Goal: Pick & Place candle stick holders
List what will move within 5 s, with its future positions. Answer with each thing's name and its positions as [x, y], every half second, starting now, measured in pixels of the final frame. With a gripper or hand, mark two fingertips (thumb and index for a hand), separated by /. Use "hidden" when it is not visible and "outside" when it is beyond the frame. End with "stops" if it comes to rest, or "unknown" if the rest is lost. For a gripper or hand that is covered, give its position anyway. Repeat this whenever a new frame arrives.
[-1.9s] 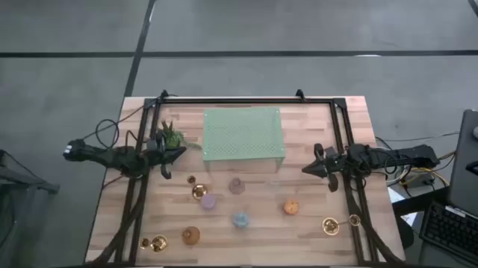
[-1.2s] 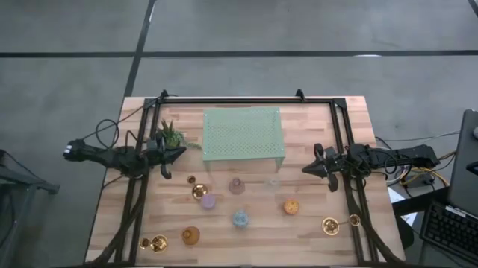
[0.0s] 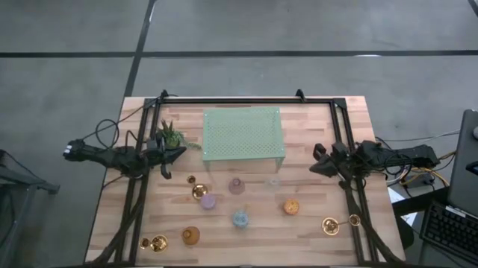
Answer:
robot's right gripper: [309, 170]/[309, 169] [319, 170]/[319, 170] [292, 174]/[288, 168] [298, 187]/[303, 176] [313, 216]/[320, 205] [335, 250]/[346, 240] [346, 263]/[358, 254] [343, 255]/[354, 247] [338, 240]/[348, 234] [334, 231]/[344, 225] [330, 224]/[339, 219]

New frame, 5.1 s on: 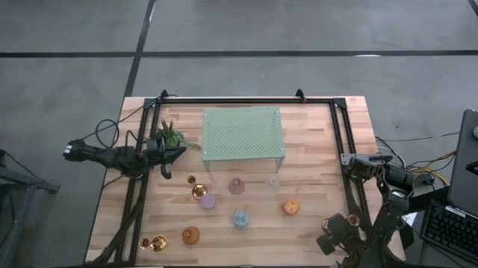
tall gold candlestick holder: [340, 224] [334, 223] [321, 213] [310, 188] [298, 147] [285, 120] [280, 112] [274, 104] [272, 101] stops
robot's right gripper: [330, 223]/[337, 219] [328, 220]/[331, 218] [310, 210]/[313, 207] [297, 185]/[300, 182] [286, 141]/[288, 138] [277, 109]/[279, 106] [267, 101]/[268, 98] [264, 99]/[266, 96] [263, 101]/[266, 96] [262, 108]/[269, 97] [270, 116]/[279, 102]

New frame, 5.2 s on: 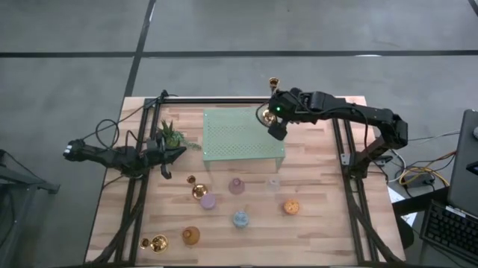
human hand: outside outside outside outside outside outside outside outside outside [429, 16]/[423, 20] [454, 73]/[450, 81]
robot's right gripper: [273, 122]/[281, 108] [280, 146]/[286, 130] [282, 188]/[286, 171] [284, 215]/[288, 198] [289, 217]/[293, 201] [287, 219]/[291, 202] [285, 215]/[290, 198] [281, 217]/[285, 201] stops

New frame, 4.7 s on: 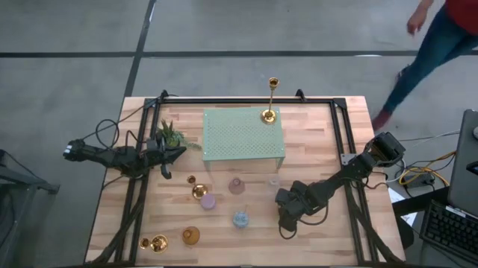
orange candle holder: hidden hidden hidden hidden [270, 144] [269, 134] [269, 129] stops
small round grey item: [476, 132] [476, 132] hidden hidden [441, 87] [453, 45] hidden hidden hidden hidden hidden
human hand: [419, 31]/[413, 36] [477, 102]/[475, 110] [477, 132]/[476, 141] [477, 123]/[476, 130] [447, 85]/[439, 92] [456, 48]/[445, 48] outside outside outside outside outside
robot's right gripper: [281, 215]/[286, 201] [280, 217]/[285, 204] [281, 214]/[286, 200] [268, 190]/[274, 175] [264, 155]/[272, 142] [262, 140]/[271, 129] [263, 137]/[273, 126] [263, 138]/[274, 126] [266, 134]/[277, 121] [269, 164]/[276, 148] [271, 195]/[281, 178]

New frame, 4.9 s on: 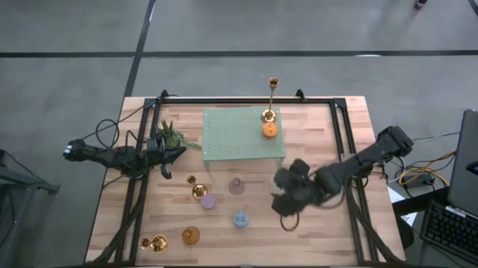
clear glass candle holder: [273, 184] [273, 184] [273, 184] [273, 184] [273, 184] [273, 184] [273, 183] [269, 184] [266, 180] [267, 159] [269, 149]
robot's right gripper: [271, 192]/[280, 175] [273, 198]/[283, 184] [271, 190]/[281, 176] [268, 187]/[278, 175] [269, 184]/[276, 176] [270, 182]/[274, 177] [270, 182]/[273, 178] [266, 183]/[269, 179] [262, 179]/[265, 175] [267, 156]/[271, 152] [269, 146]/[273, 143]

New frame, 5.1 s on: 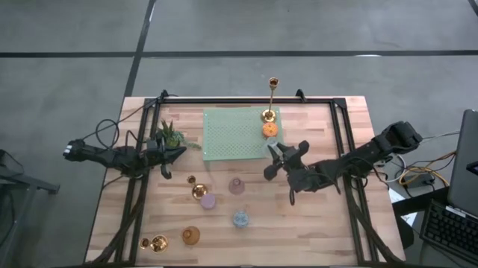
robot's right gripper: [269, 145]/[274, 142] [271, 141]/[275, 139] [270, 142]/[275, 138] [269, 146]/[278, 139] [272, 163]/[280, 152] [269, 200]/[271, 191] [277, 205]/[277, 205] [277, 207]/[277, 207] [287, 196]/[287, 196] [295, 181]/[295, 181] [303, 175]/[303, 175]

